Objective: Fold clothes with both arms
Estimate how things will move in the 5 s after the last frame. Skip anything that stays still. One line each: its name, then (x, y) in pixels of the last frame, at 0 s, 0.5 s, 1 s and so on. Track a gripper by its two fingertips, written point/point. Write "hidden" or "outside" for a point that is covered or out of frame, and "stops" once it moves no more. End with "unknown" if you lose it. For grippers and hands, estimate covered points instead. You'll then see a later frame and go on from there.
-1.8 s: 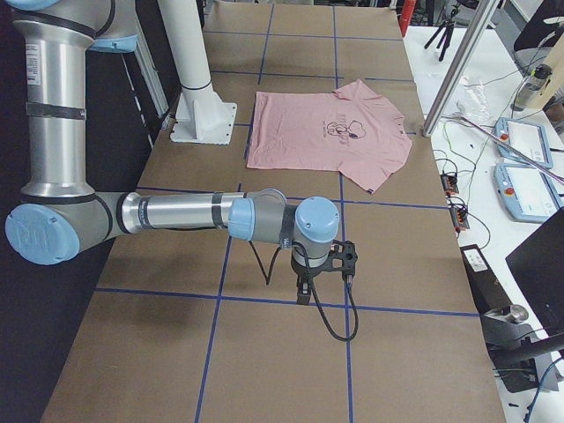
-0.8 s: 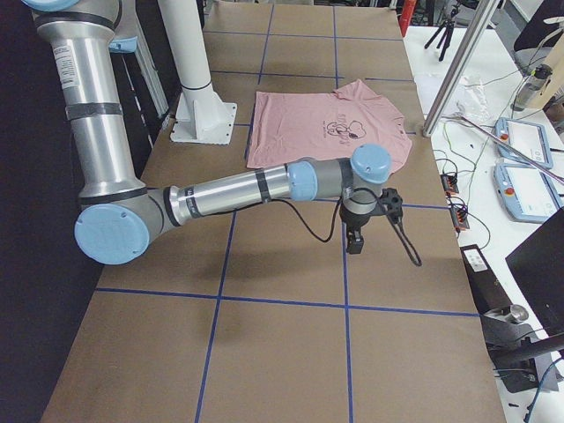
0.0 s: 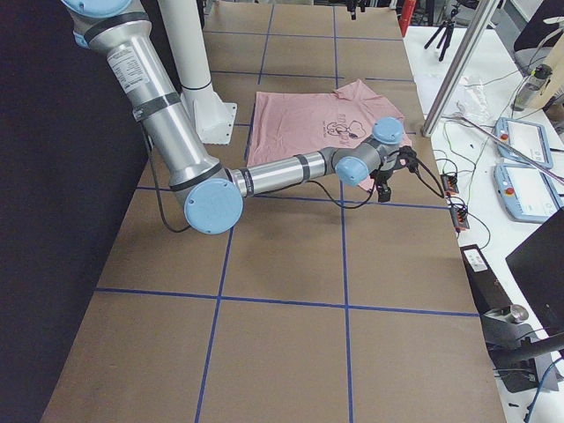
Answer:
robot's right gripper: (373, 179)/(381, 201) (373, 169)/(380, 187) (374, 177)/(380, 195) (369, 181)/(375, 198) (367, 183)/(372, 197) (367, 185)/(371, 195) (370, 186)/(370, 187) (373, 160)/(373, 161) (365, 142)/(365, 142) (368, 139)/(368, 140) (364, 130)/(367, 139)

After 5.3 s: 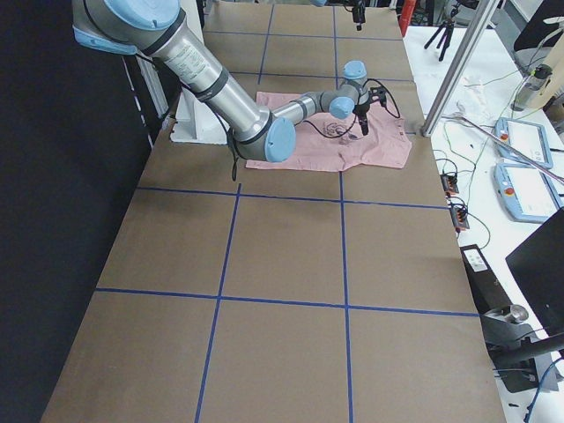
robot's left gripper: (362, 27)/(359, 34) (355, 56)/(355, 65) (360, 72)/(361, 81) (360, 80)/(361, 87) (361, 84)/(361, 86) (361, 84)/(361, 84) (363, 88)/(363, 89) (368, 104)/(369, 105) (365, 103)/(367, 109) (343, 86)/(345, 93) (321, 62)/(320, 69)
robot's right gripper: (361, 120)/(364, 134) (350, 115)/(349, 129) (340, 119)/(339, 136) (340, 120)/(339, 137) (340, 120)/(339, 137) (340, 121)/(339, 137) (340, 123)/(339, 140) (340, 128)/(339, 145) (339, 128)/(339, 146) (326, 128)/(324, 146) (292, 130)/(288, 148)

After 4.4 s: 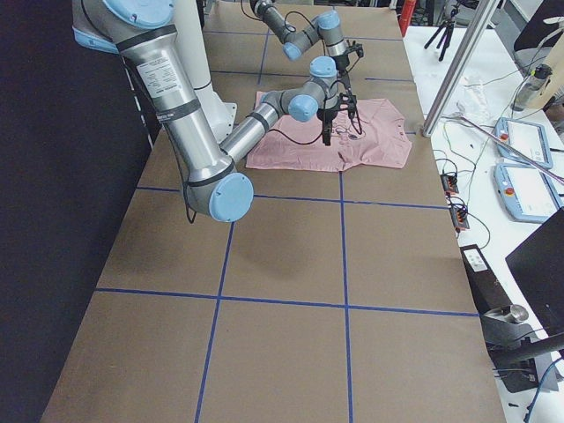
robot's left gripper: (347, 90)/(349, 97) (324, 64)/(323, 71) (316, 60)/(313, 66) (316, 62)/(313, 69) (317, 62)/(314, 69) (318, 63)/(315, 69) (318, 62)/(315, 69) (318, 62)/(315, 69) (319, 62)/(316, 68) (319, 61)/(316, 68) (313, 63)/(312, 70)
robot's right gripper: (330, 127)/(328, 145) (298, 130)/(294, 148) (270, 138)/(264, 154) (261, 148)/(256, 164) (260, 153)/(254, 168) (258, 155)/(252, 170) (256, 157)/(251, 170) (255, 159)/(250, 171) (254, 160)/(250, 170) (251, 166)/(251, 166) (252, 157)/(252, 157)

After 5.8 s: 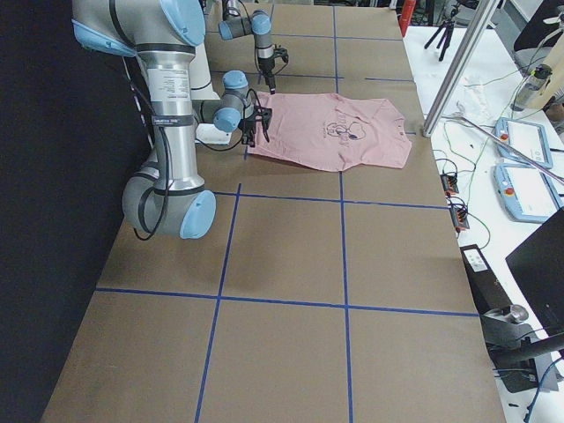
pink T-shirt: (328, 131) (328, 131) (328, 131) (328, 131) (328, 130) (320, 127) (307, 124) (298, 124) (307, 126) (315, 128) (322, 127)
robot's left gripper: (268, 86)/(272, 95) (259, 89)/(263, 99) (259, 91)/(262, 99) (260, 94)/(262, 98) (260, 95)/(260, 95) (255, 81)/(255, 82) (236, 61)/(236, 61) (244, 63)/(244, 64) (282, 62)/(282, 62) (311, 70)/(311, 70) (336, 73)/(336, 73)
robot's right gripper: (253, 146)/(253, 147) (253, 146)/(253, 147) (253, 147)/(253, 147) (253, 148)/(253, 148) (253, 147)/(253, 147) (249, 138)/(249, 139) (228, 124)/(228, 124) (243, 118)/(243, 118) (294, 123)/(294, 124) (327, 131)/(327, 131) (341, 147)/(341, 147)

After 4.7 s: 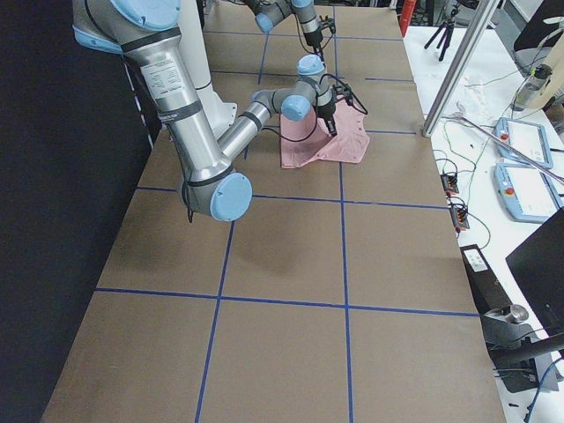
robot's left gripper: (323, 69)/(323, 69) (340, 77)/(340, 77) (343, 81)/(343, 81) (344, 83)/(344, 83) (344, 84)/(344, 84) (342, 78)/(345, 86) (342, 75)/(345, 84) stops
robot's right gripper: (334, 135)/(334, 135) (346, 152)/(346, 153) (358, 154)/(358, 154) (364, 153)/(364, 153) (364, 153)/(364, 155) (362, 150)/(365, 160) (347, 142)/(349, 159) (313, 145)/(309, 162) (301, 152)/(297, 168) (300, 155)/(296, 170) (298, 156)/(295, 169)

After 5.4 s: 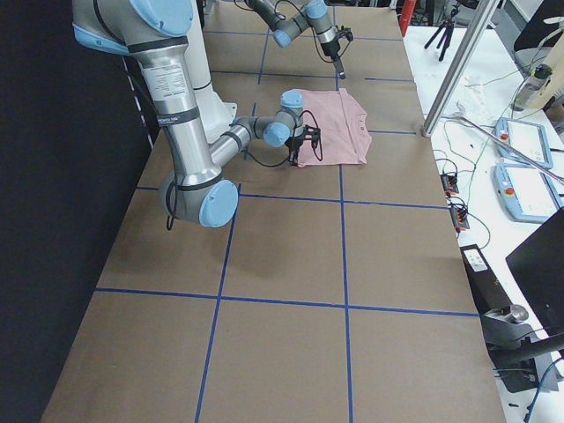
pink T-shirt: (328, 127) (323, 131) (317, 135) (294, 145) (273, 152) stops
robot's left gripper: (340, 73)/(343, 80) (339, 73)/(343, 80) (340, 73)/(343, 80) (340, 72)/(343, 79) (337, 74)/(340, 81) (306, 90)/(311, 98) (280, 100)/(287, 109) (273, 102)/(280, 112) (272, 104)/(278, 112) (275, 109)/(275, 110) (281, 106)/(281, 106)
robot's right gripper: (295, 163)/(295, 166) (294, 164)/(294, 164) (279, 169)/(279, 169) (235, 167)/(235, 168) (215, 156)/(213, 159) (247, 135)/(237, 150) (272, 128)/(265, 147) (276, 128)/(269, 147) stops

